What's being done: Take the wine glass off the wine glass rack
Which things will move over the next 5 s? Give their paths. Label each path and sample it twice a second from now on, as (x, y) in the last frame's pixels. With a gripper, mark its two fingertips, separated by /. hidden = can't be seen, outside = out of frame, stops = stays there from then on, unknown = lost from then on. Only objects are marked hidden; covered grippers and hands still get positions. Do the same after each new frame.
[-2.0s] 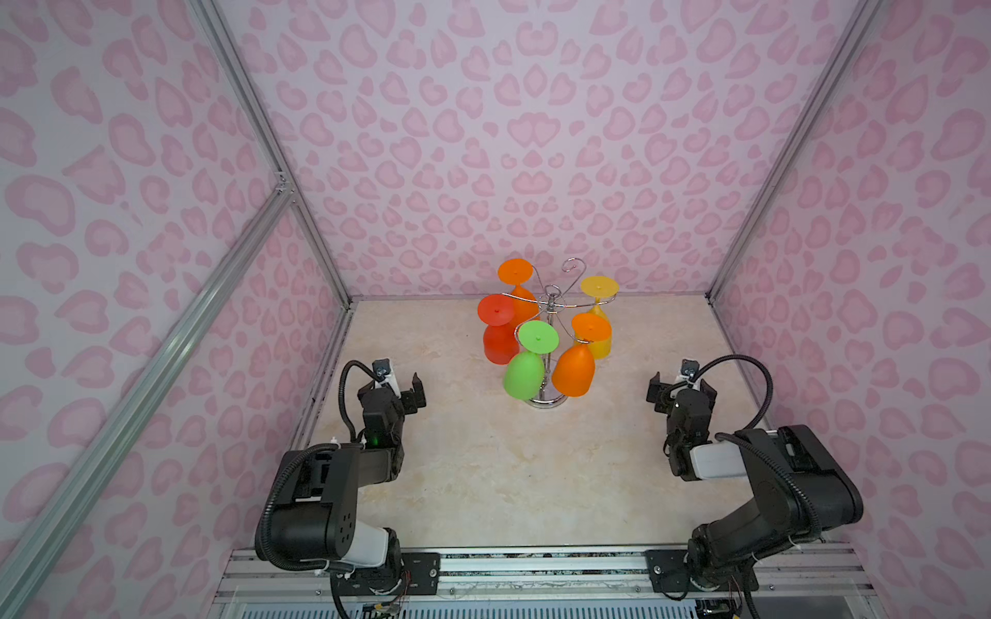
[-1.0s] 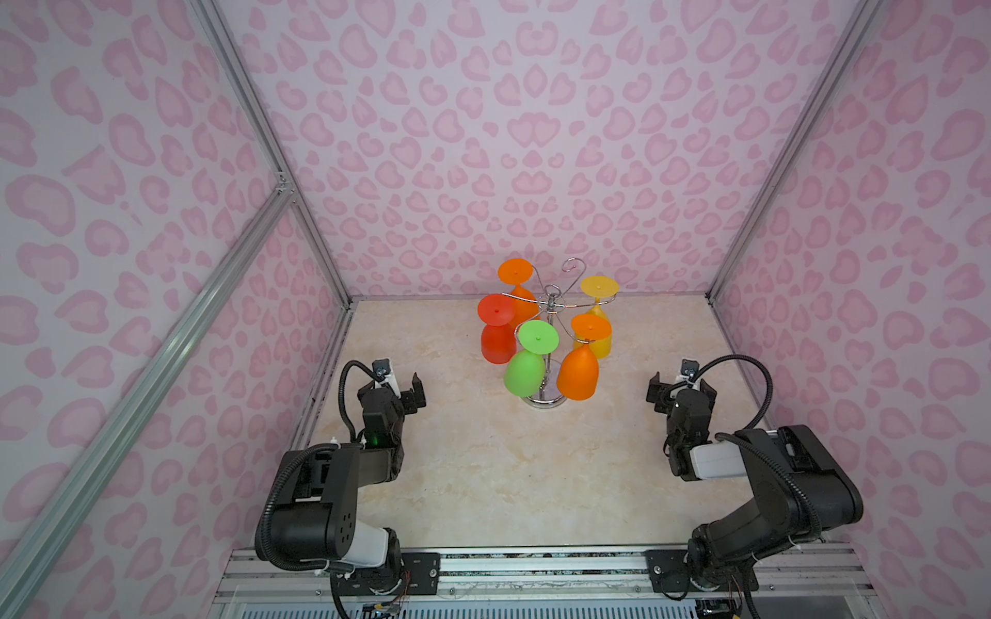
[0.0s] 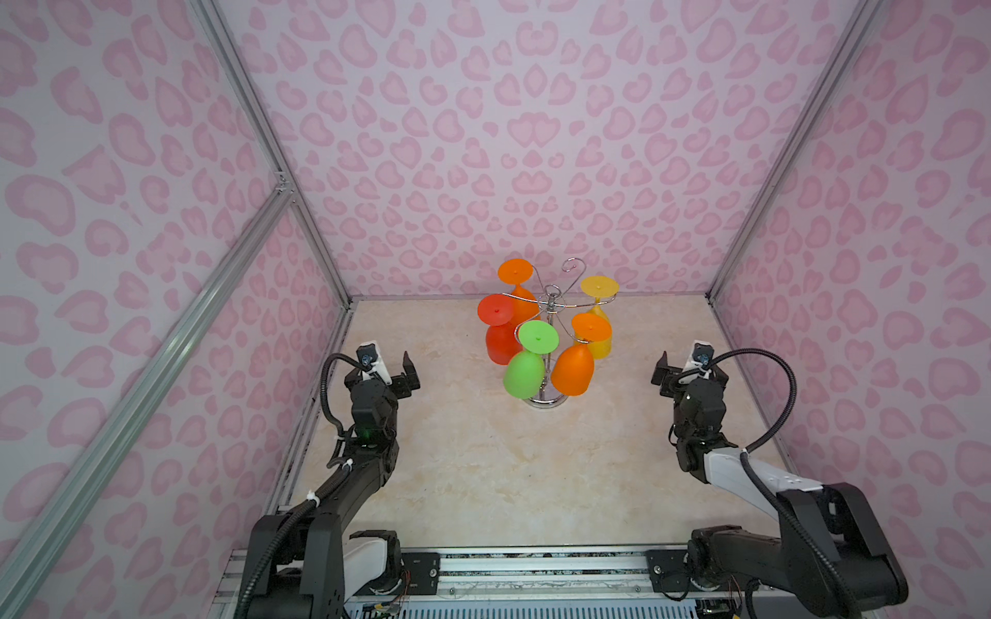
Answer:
robot's left gripper: (365, 362)/(406, 354) (382, 335)/(421, 327) (399, 342)/(436, 336) stops
robot's right gripper: (666, 354)/(709, 362) (677, 295)/(705, 308) (638, 270)/(642, 287) (612, 270)/(615, 283) (609, 274)/(612, 283) (609, 277)/(610, 281) (612, 276)/(612, 276) (611, 274)/(612, 275) (620, 271)/(620, 271) (622, 278)/(622, 278) (603, 276)/(603, 277)

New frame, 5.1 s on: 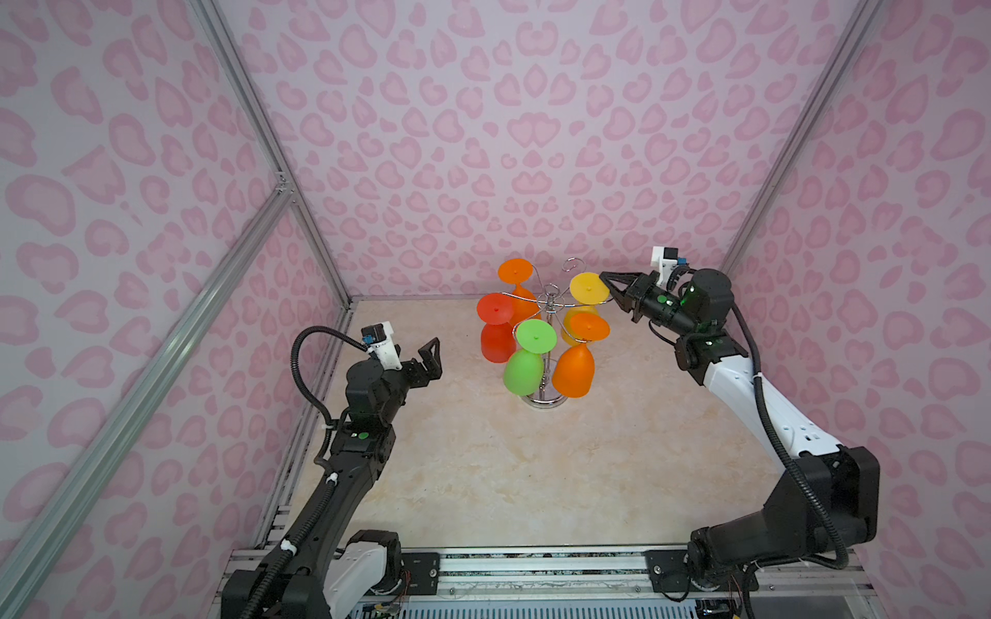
yellow wine glass: (582, 311) (584, 299) (629, 286) (645, 272) (632, 258) (589, 274) (569, 281) (557, 284) (550, 291) (550, 335) (554, 421)
robot's left gripper: (399, 346)/(437, 340) (399, 347)/(436, 341) (396, 342)/(433, 337) (422, 305)/(452, 310) (507, 277)/(520, 294) (531, 273)/(534, 290) (537, 288)/(536, 299) (531, 304)/(531, 305) (524, 315)/(523, 316) (541, 366)/(542, 368) (546, 439)/(547, 441)
robot's right gripper: (601, 275)/(601, 275) (603, 263)/(603, 263) (654, 252)/(654, 252) (724, 234)/(724, 234) (690, 236)/(689, 236) (647, 255)/(646, 255) (631, 254)/(630, 254) (629, 253)/(628, 253) (663, 255)/(653, 258) (662, 320)/(681, 328) (671, 330)/(691, 339)

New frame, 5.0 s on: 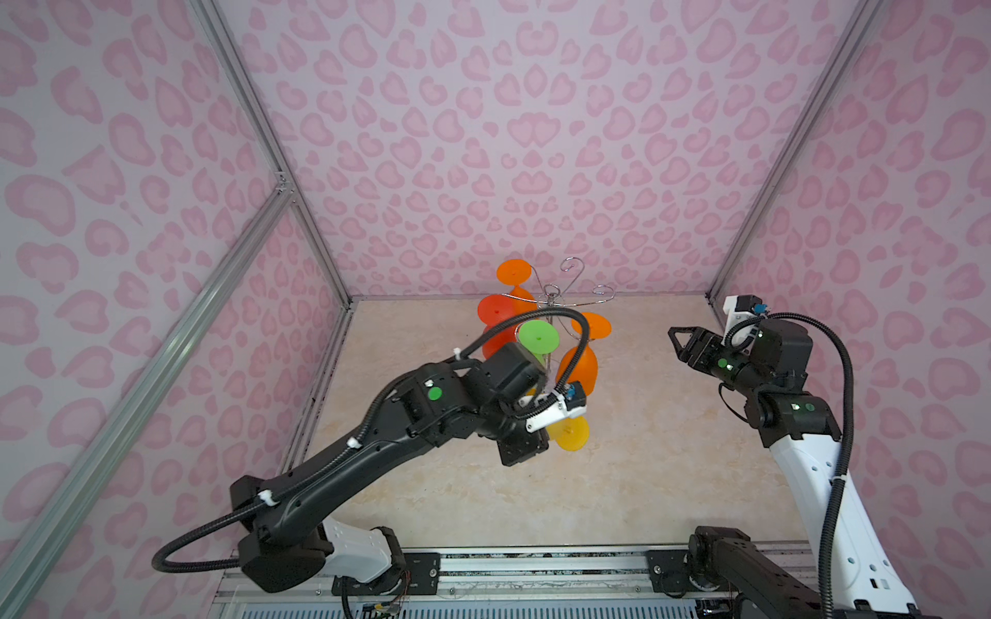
yellow wine glass: (554, 421) (539, 449) stops
robot's left gripper: (546, 439)/(547, 441) (546, 463)/(546, 465) (545, 466)/(545, 468) (546, 459)/(548, 469) (540, 433)/(548, 463) (512, 391)/(531, 431) (426, 347)/(477, 378) (416, 343)/(467, 360) stops
robot's right gripper: (671, 330)/(691, 339) (672, 337)/(691, 347) (673, 343)/(692, 353) (672, 344)/(691, 353) (670, 345)/(688, 355) (667, 341)/(683, 351) (626, 320)/(630, 329) (604, 317)/(608, 325) (598, 318)/(601, 323) stops

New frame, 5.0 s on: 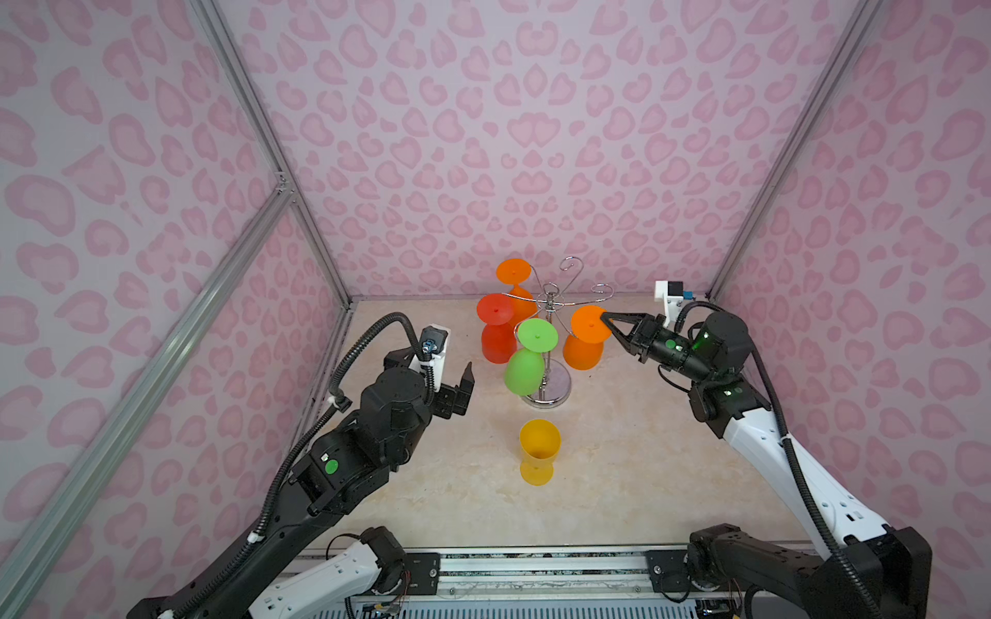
orange wine glass: (585, 339) (585, 340) (583, 340) (576, 338) (575, 332) (585, 328) (638, 329) (689, 287) (616, 279) (573, 300) (558, 303)
robot's left gripper: (418, 346)/(469, 363) (422, 344)/(472, 361) (422, 343)/(472, 360) (422, 344)/(471, 361) (421, 345)/(471, 362) (422, 347)/(471, 364) (421, 347)/(470, 363) (462, 333)/(504, 358) (519, 314)/(541, 352) (513, 293)/(526, 330) (520, 305)/(521, 328)
robot's right gripper: (603, 316)/(603, 316) (608, 315)/(608, 316) (599, 321)/(599, 321) (589, 316)/(589, 317) (591, 306)/(591, 306) (598, 306)/(598, 306) (643, 306)/(643, 306) (725, 278)/(725, 278) (677, 271)/(676, 271) (645, 291)/(644, 291) (624, 290)/(623, 290)

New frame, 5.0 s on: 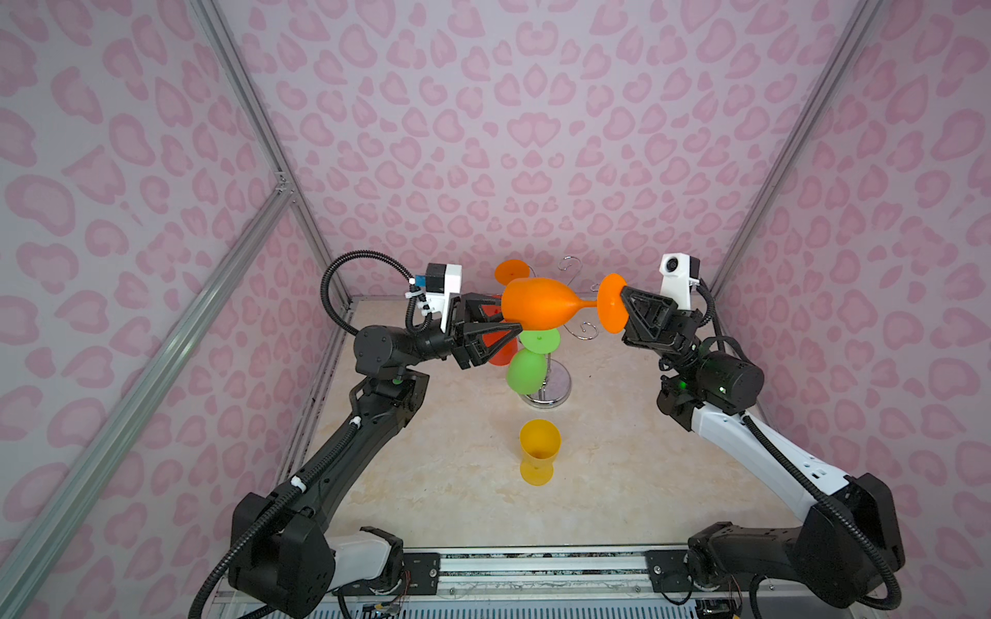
orange wine glass: (557, 303) (550, 307) (553, 310) (594, 351) (617, 409) (612, 432) (598, 443) stops
robot's left gripper: (520, 306)/(521, 328) (520, 326)/(520, 329) (524, 336)/(523, 338) (572, 371)/(572, 373) (596, 420)/(596, 422) (607, 442)/(608, 444) (594, 453)/(595, 455) (592, 455)/(592, 457) (594, 435)/(597, 460) (584, 389)/(592, 422) (463, 342)/(500, 372)
robot's right gripper: (623, 290)/(622, 290) (620, 282)/(618, 283) (638, 282)/(618, 284) (687, 283)/(695, 289) (720, 338)/(734, 352) (723, 346)/(735, 361) (719, 350)/(730, 365) (717, 351)/(728, 366) (715, 352)/(725, 367) (710, 350)/(720, 364) (651, 332)/(657, 339)

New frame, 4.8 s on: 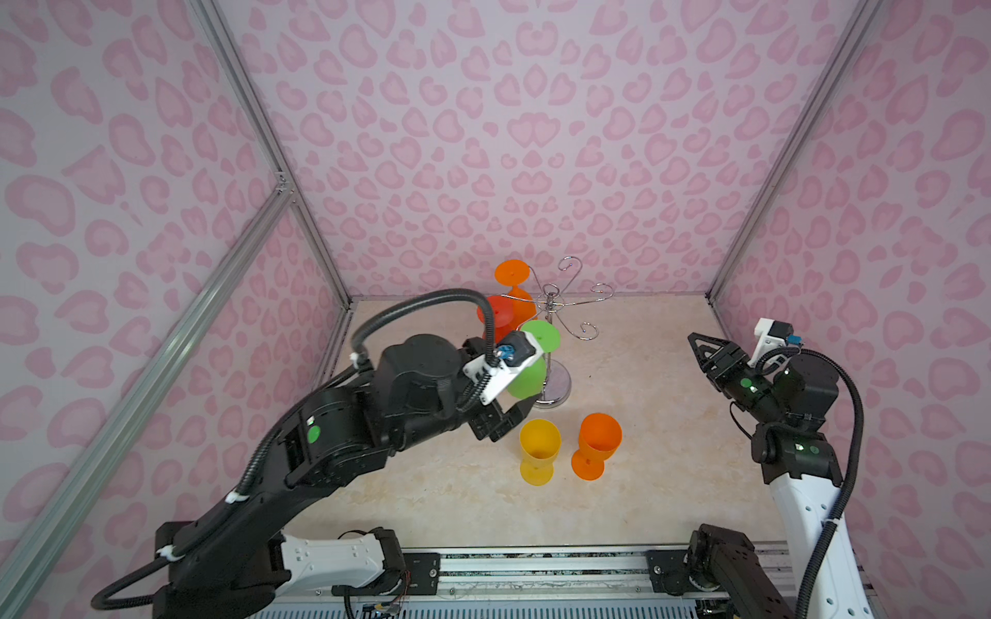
robot's left gripper: (512, 351)/(540, 394) (445, 345)/(481, 358) (460, 343)/(487, 346) (466, 341)/(491, 345) (466, 342)/(491, 346) (466, 342)/(491, 347) (469, 341)/(493, 345) (468, 342)/(492, 346) (467, 347)/(491, 352) stops
robot's right gripper: (690, 335)/(697, 346) (601, 340)/(607, 346) (564, 337)/(569, 343) (551, 328)/(554, 334) (547, 329)/(548, 332) stops

